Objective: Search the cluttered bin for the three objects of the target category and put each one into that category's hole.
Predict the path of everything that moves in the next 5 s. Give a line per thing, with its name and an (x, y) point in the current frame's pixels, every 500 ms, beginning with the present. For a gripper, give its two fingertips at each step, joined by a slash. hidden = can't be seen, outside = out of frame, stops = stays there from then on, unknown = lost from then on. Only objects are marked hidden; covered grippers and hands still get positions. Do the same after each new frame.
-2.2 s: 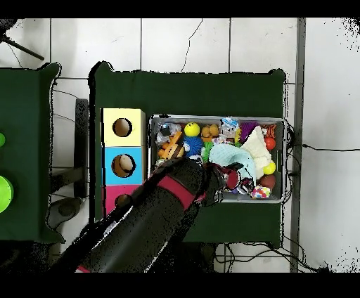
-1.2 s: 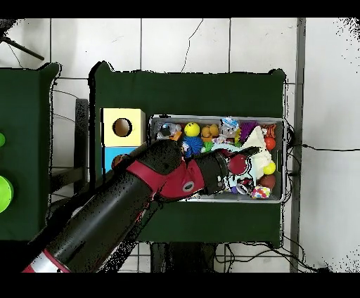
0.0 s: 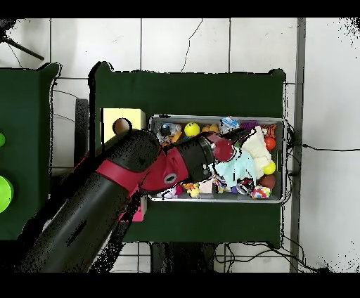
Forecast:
gripper: (247, 129)/(247, 129) (225, 144)/(225, 144) (230, 163)/(230, 163) (234, 170)/(234, 170) (235, 175)/(235, 175) (235, 180)/(235, 180) (234, 183)/(234, 183) (230, 181)/(230, 181) (227, 182)/(227, 182) (221, 179)/(221, 179) (224, 180)/(224, 180)

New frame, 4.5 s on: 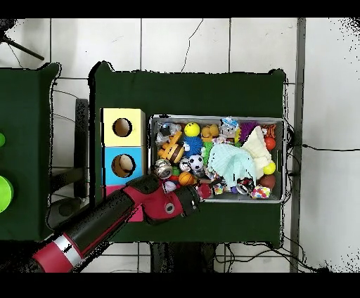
gripper: (221, 179)/(221, 179) (224, 180)/(224, 180) (225, 180)/(225, 180) (224, 181)/(224, 181) (224, 181)/(224, 181) (225, 178)/(225, 178) (226, 164)/(226, 164) (222, 146)/(222, 146) (216, 132)/(216, 132) (212, 120)/(212, 120) (211, 111)/(211, 111)

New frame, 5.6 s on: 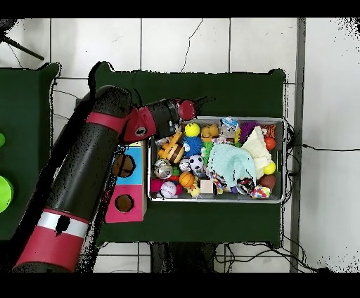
gripper: (210, 96)/(210, 96) (208, 88)/(208, 88) (207, 90)/(207, 90) (208, 99)/(208, 99) (208, 102)/(208, 102) (209, 111)/(209, 111) (212, 123)/(212, 123) (217, 131)/(217, 131) (217, 133)/(217, 133) (216, 138)/(216, 138) (217, 149)/(217, 149)

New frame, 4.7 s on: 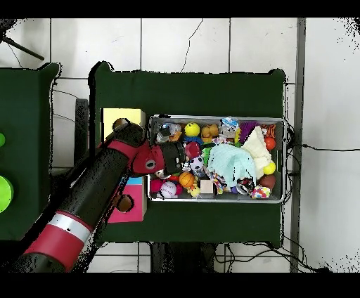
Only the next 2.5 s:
gripper: (216, 143)/(216, 143) (219, 153)/(219, 153) (222, 157)/(222, 157) (223, 162)/(223, 162) (216, 162)/(216, 162) (218, 162)/(218, 162)

